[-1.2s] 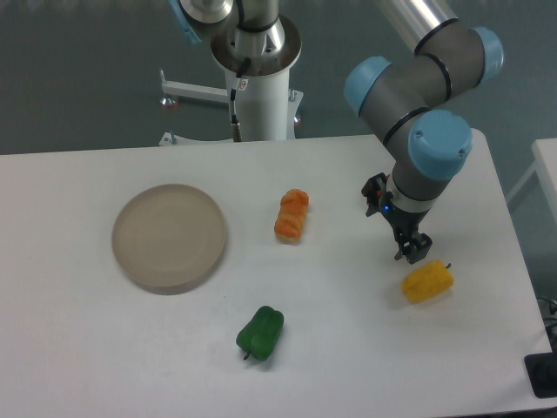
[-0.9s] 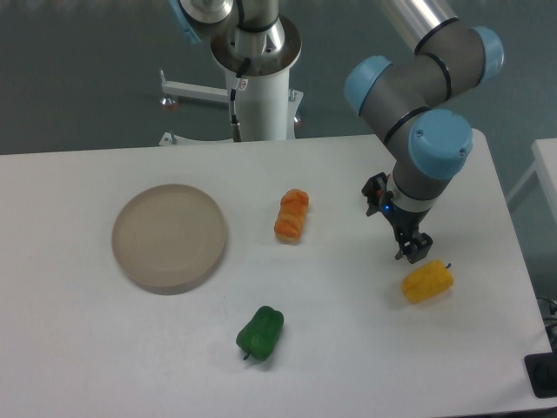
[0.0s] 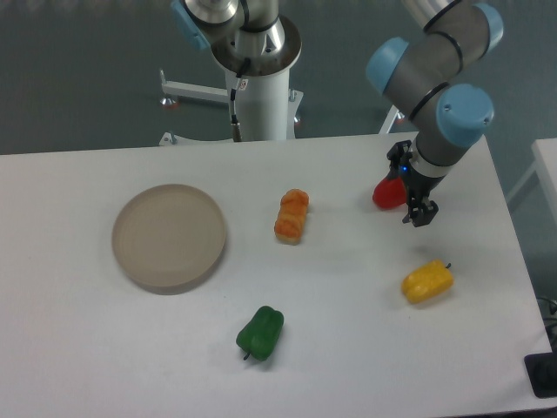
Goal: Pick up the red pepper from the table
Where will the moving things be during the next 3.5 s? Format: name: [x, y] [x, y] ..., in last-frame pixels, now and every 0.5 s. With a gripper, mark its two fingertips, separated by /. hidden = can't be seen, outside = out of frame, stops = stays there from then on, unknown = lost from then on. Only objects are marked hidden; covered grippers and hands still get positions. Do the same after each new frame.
red pepper: [389, 192] [389, 192] [389, 192] [397, 195] [398, 210] [384, 233] [380, 241] [382, 239]
gripper: [409, 218]/[392, 178] [407, 212]/[391, 174] [399, 208]/[384, 172] [399, 197]/[394, 186] [413, 207]/[407, 198] [388, 242]/[380, 233] [383, 249]/[376, 240] unknown

